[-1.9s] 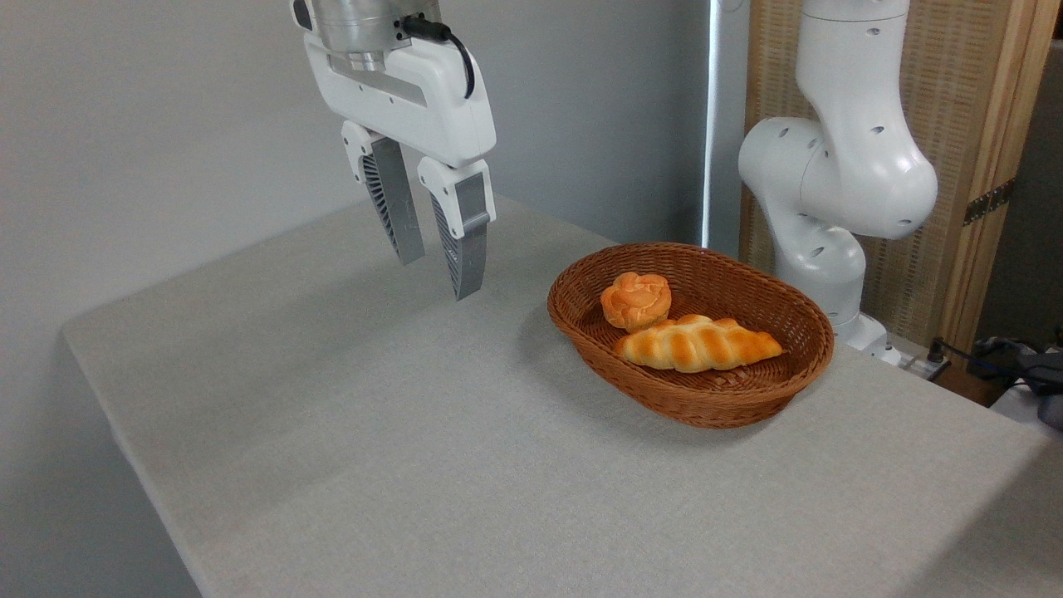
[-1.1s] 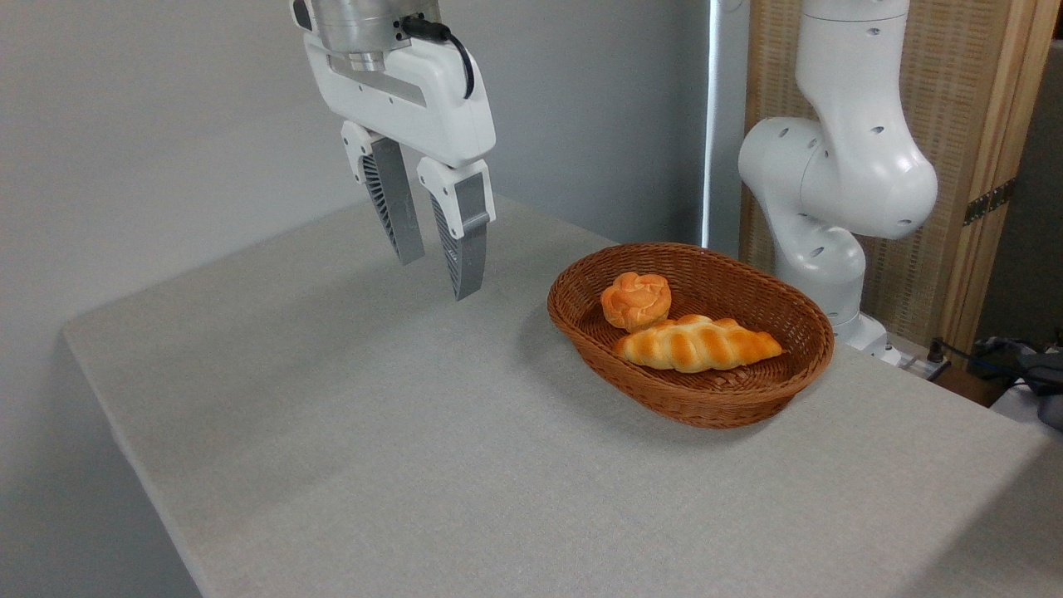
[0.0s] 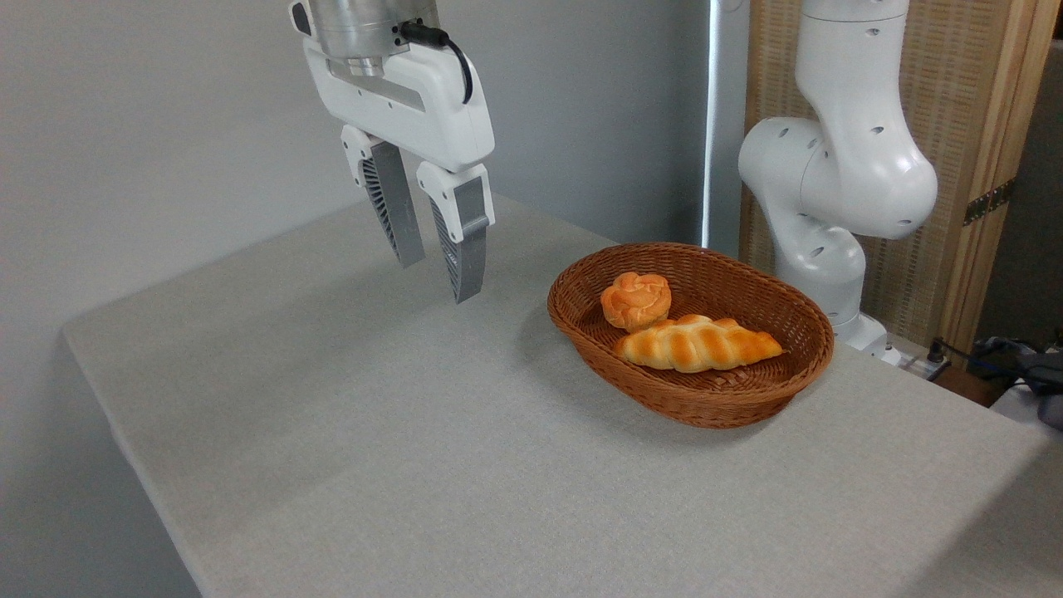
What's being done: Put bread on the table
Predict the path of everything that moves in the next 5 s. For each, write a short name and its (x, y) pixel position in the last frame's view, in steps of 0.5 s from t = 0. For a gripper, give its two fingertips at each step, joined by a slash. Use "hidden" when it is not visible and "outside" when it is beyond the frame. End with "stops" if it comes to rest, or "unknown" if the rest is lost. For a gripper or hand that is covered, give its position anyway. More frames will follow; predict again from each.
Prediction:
robot gripper: (414, 262)/(468, 299) (412, 261)/(463, 296) (448, 237)/(492, 271) (484, 214)/(520, 247) (532, 216)/(559, 247) (588, 235)/(605, 262) (627, 254)/(639, 279) (633, 271)/(642, 295) (636, 283)/(644, 305) (635, 289)/(643, 308) (635, 295)/(642, 311)

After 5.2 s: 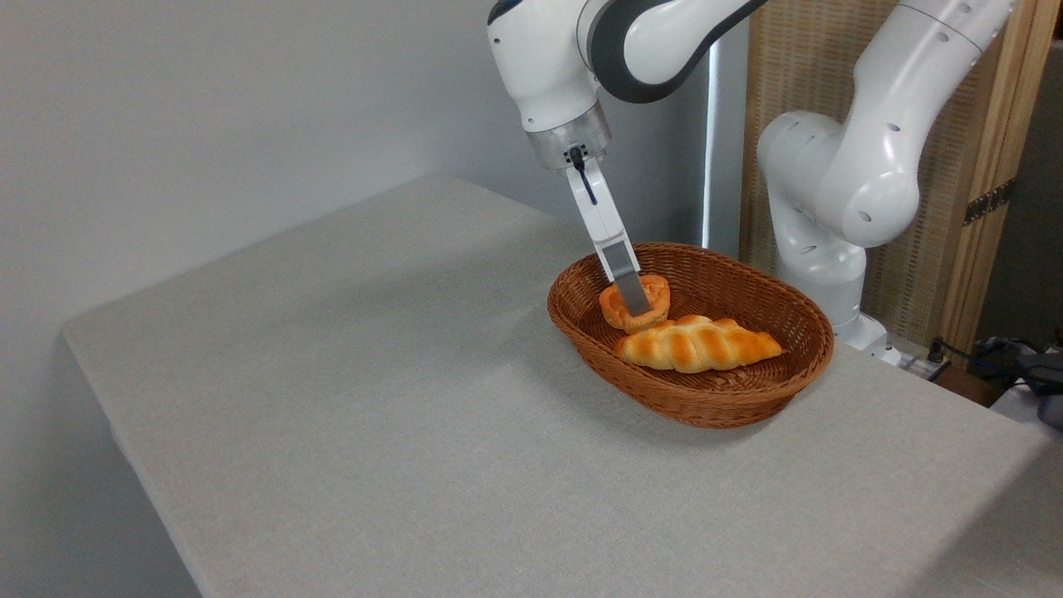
round orange bread roll: (635, 304) (621, 289) (607, 274) (577, 272) (481, 321) (423, 383) (408, 418) stops
robot gripper: (635, 297)/(641, 312) (623, 280)/(626, 294) (611, 263)/(610, 277) (582, 259)/(579, 272) (485, 306)/(484, 321) (425, 368)/(430, 383) (407, 393)/(419, 417) (385, 374)/(411, 409) (370, 350)/(411, 387) (385, 332)/(442, 365) (394, 314)/(463, 344)

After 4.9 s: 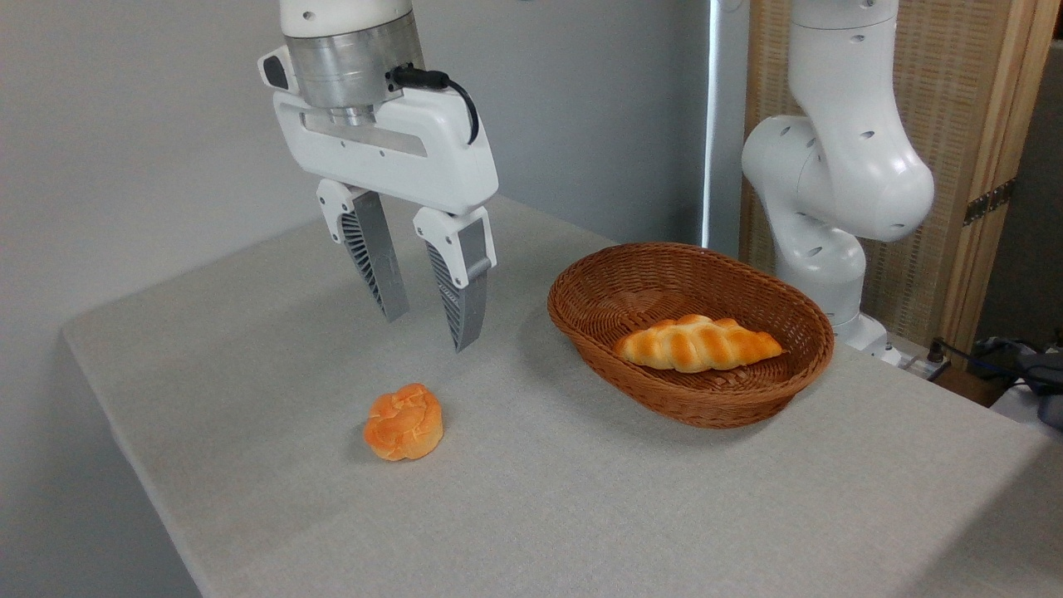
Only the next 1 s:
robot gripper: (397, 317)/(467, 347) (384, 301)/(447, 332) (380, 292)/(438, 322)

